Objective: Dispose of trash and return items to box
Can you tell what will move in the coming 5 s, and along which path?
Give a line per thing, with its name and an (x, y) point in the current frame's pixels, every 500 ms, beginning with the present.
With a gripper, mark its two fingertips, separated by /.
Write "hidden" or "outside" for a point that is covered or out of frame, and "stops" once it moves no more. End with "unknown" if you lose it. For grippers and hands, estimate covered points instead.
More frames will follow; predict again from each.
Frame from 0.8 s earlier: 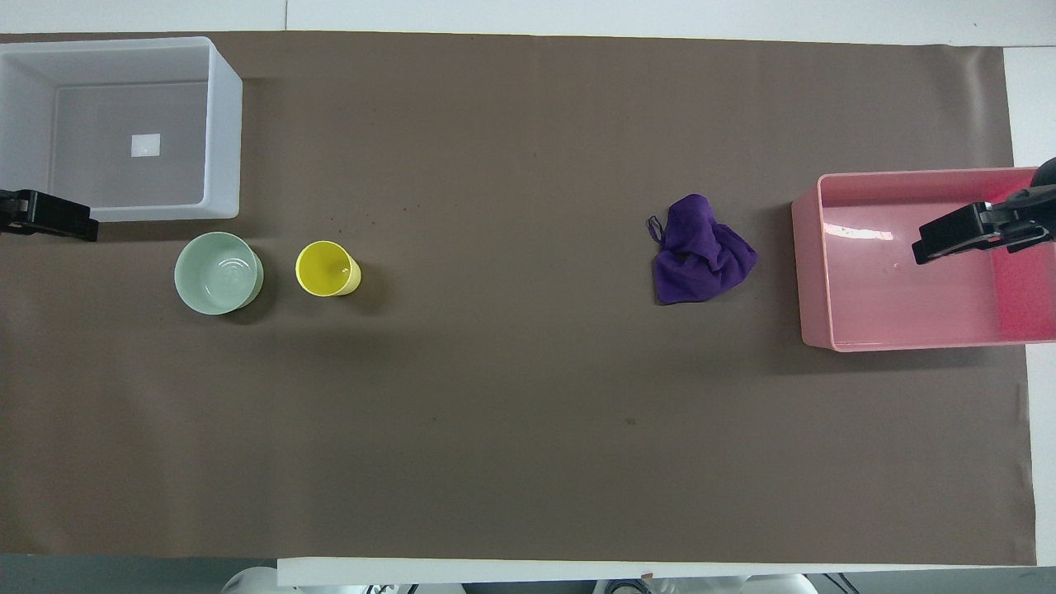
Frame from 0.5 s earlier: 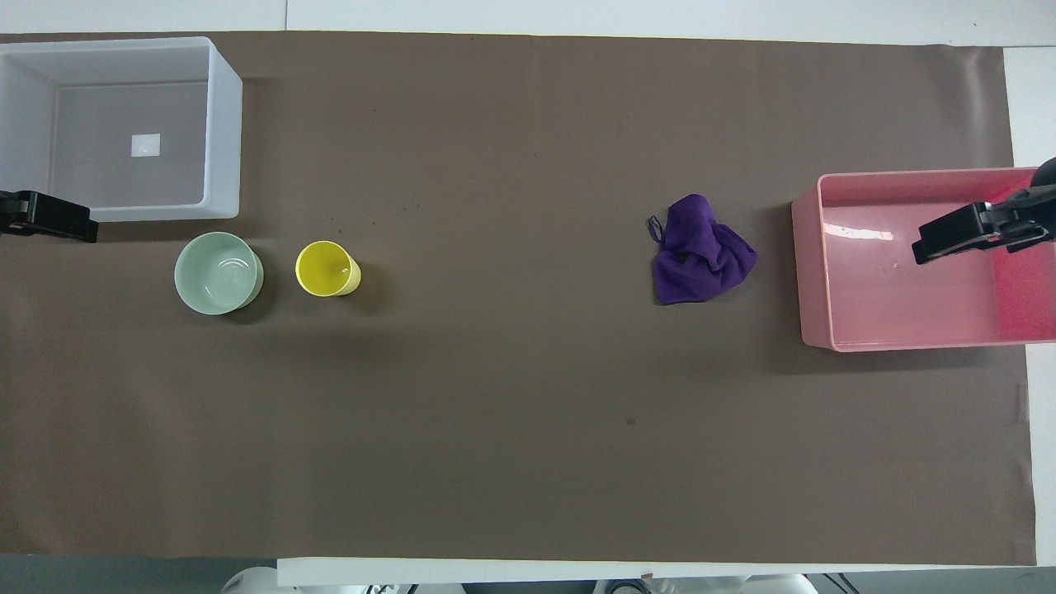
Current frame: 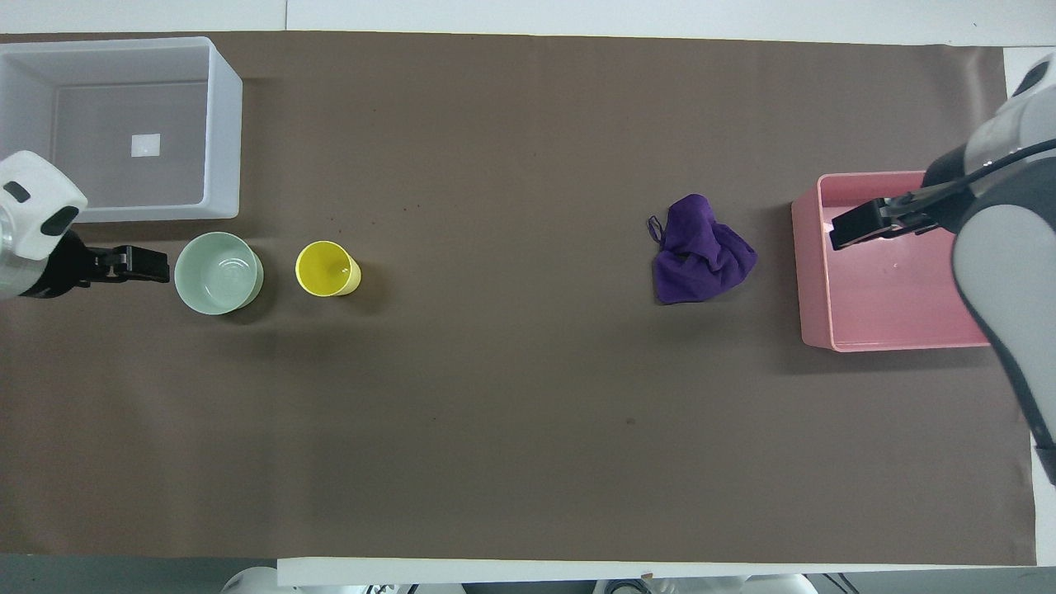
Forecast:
pale green bowl: (218, 272) (218, 272) (219, 271) (195, 267) (125, 191) (130, 133) stops
yellow cup: (327, 269) (327, 269) (327, 269) (327, 269) (327, 269) (327, 269) (327, 269) (327, 269) (327, 270) (317, 266) (254, 196)
purple cloth: (701, 254) (701, 254) (700, 253) (709, 244) (802, 232) (932, 240) (930, 262) (892, 281) (879, 289) stops
robot's left gripper: (159, 270)/(84, 275) (208, 278)/(146, 287) (217, 276)/(192, 281) (164, 278)/(161, 278) (81, 218)/(78, 219) (97, 142)/(95, 143) (116, 127)/(86, 141) (131, 135)/(61, 158) (321, 256)/(258, 269) (308, 282)/(292, 285) (295, 243)/(292, 244)
robot's right gripper: (916, 227)/(841, 241) (767, 226)/(707, 245) (723, 244)/(677, 258) (715, 245)/(710, 247) (812, 228)/(805, 229) (959, 236)/(952, 237) (973, 263)/(967, 263) (906, 282)/(898, 283) (927, 255)/(870, 265) (932, 237)/(861, 249) (1004, 265)/(921, 279)

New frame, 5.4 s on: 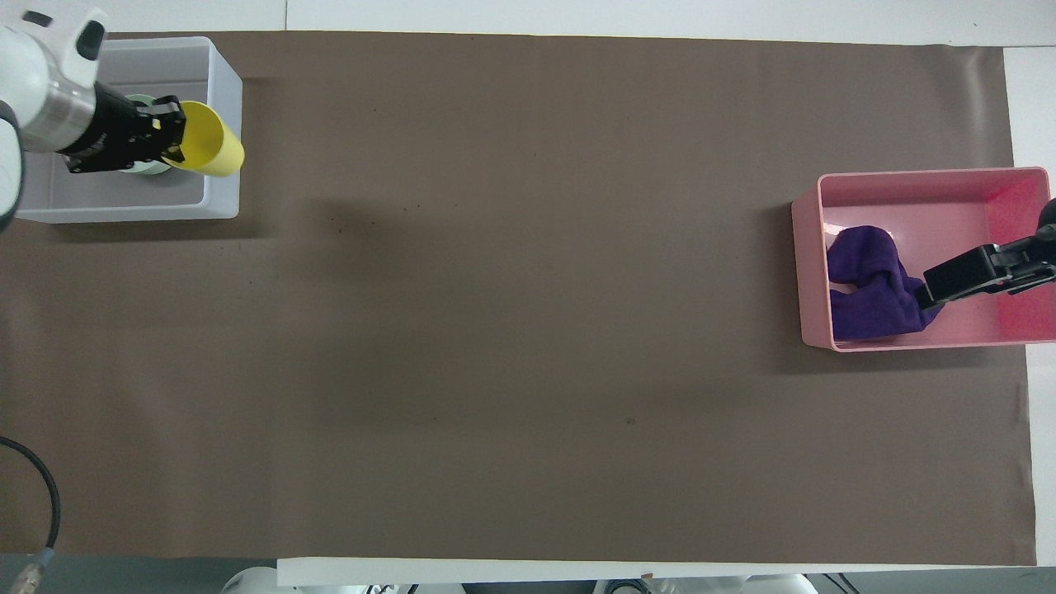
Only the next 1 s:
yellow cup: (203, 139) (108, 121) (122, 126)
robot's left gripper: (174, 153)/(170, 154) (62, 132)/(60, 133) (111, 129)/(97, 136)

